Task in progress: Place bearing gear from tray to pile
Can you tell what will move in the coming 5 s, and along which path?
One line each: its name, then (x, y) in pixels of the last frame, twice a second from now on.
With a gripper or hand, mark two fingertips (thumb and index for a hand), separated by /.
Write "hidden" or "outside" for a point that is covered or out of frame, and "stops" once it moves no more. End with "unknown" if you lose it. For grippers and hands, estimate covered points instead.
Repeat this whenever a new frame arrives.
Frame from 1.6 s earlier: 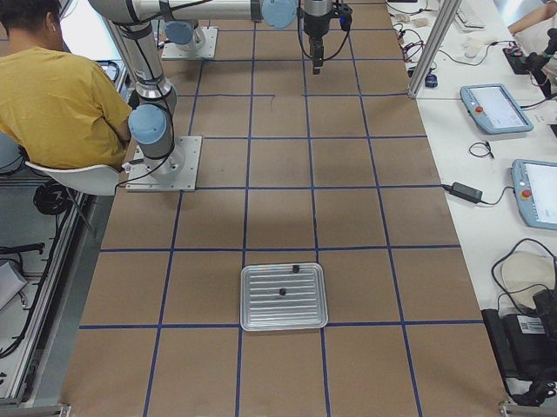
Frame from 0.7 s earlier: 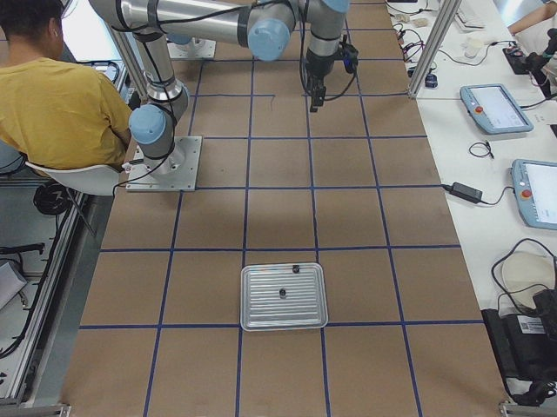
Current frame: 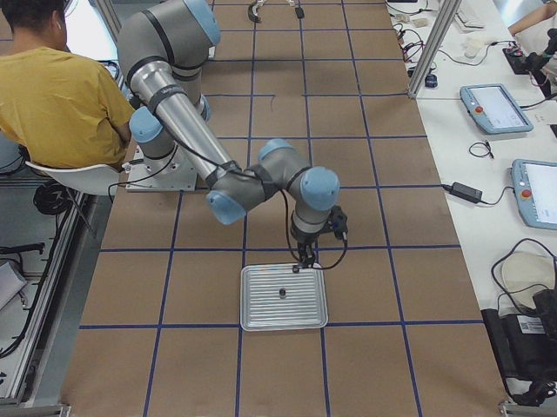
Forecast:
robot's right gripper: (297, 234)/(303, 262) (286, 273)/(292, 300) (281, 274)/(286, 300) (281, 280)/(284, 299) (282, 287)/(284, 294) (291, 278)/(292, 285) (320, 189)/(322, 195) (310, 103)/(311, 108) (290, 80)/(290, 84) (292, 81)/(293, 88) (315, 97)/(322, 112)

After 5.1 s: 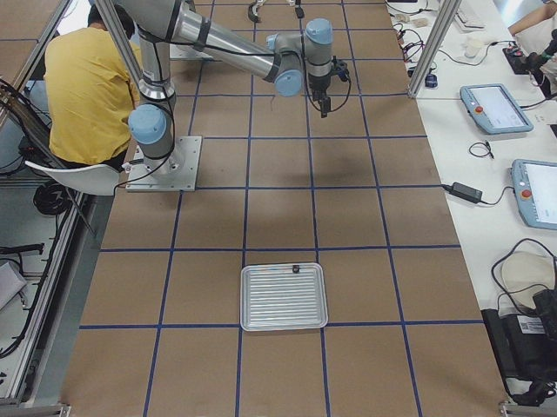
small black bearing gear: hidden hidden (290, 87) (290, 87) (290, 87) (290, 87) (295, 72) (305, 44) (312, 26) hidden hidden
small black bearing gear: (296, 268) (296, 268) (296, 268) (296, 268) (296, 268) (296, 268) (296, 268) (295, 268) (298, 248) (307, 192) (305, 142)
robot's left gripper: outside/(297, 6) (300, 29)/(300, 41) (298, 59)/(295, 71) (295, 71)/(291, 84) (293, 76)/(289, 87) (291, 82)/(290, 87) (294, 80)/(293, 84) (310, 49)/(310, 51) (306, 13)/(306, 16) (290, 1)/(290, 3) (282, 1)/(282, 3)
robot's right gripper: (316, 102)/(324, 117) (304, 164)/(314, 185) (281, 217)/(296, 239) (278, 256)/(302, 267) (281, 267)/(307, 270) (279, 270)/(305, 272) (281, 270)/(304, 271) (288, 271)/(298, 271) (296, 260)/(303, 261) (310, 194)/(316, 197) (306, 126)/(309, 130)

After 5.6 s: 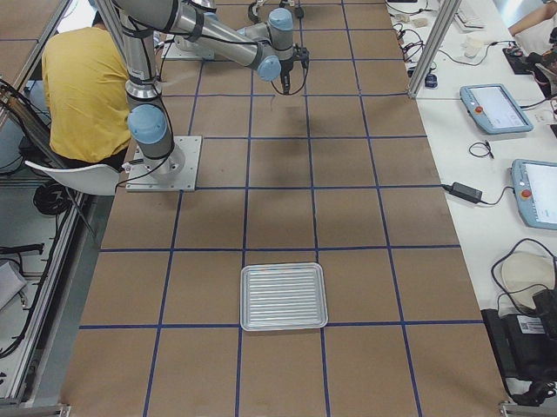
robot's left gripper: (281, 5)/(281, 7) (282, 1)/(282, 8) (297, 1)/(298, 10) (309, 26)/(311, 36) (301, 57)/(302, 69) (287, 72)/(288, 85) (283, 78)/(282, 91) (280, 82)/(280, 88) (281, 82)/(281, 85) (299, 56)/(300, 59) (304, 14)/(304, 17)
robot's right gripper: (280, 87)/(280, 91) (280, 83)/(280, 88) (302, 71)/(302, 86) (312, 44)/(314, 63) (306, 37)/(312, 55) (297, 56)/(301, 72) (308, 62)/(311, 79) stops

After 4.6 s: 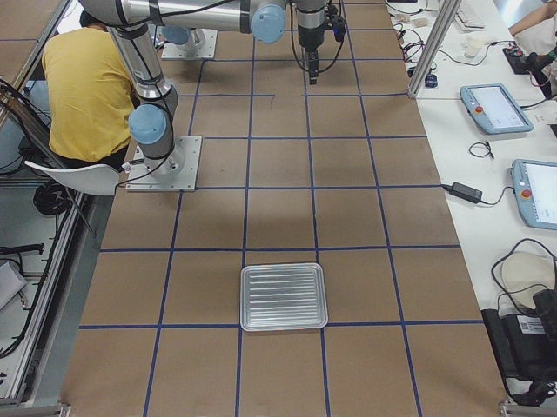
seated person's right hand: outside outside outside outside outside outside outside outside (101, 49)/(104, 46) (90, 33)/(86, 22) (87, 32)/(83, 21)
robot's left gripper: (304, 43)/(304, 46) (301, 6)/(301, 9) outside/(286, 1) (279, 2)/(279, 4) (278, 6)/(278, 8) (278, 7)/(278, 9) (279, 6)/(279, 10) (283, 3)/(283, 9) outside/(300, 5) outside outside

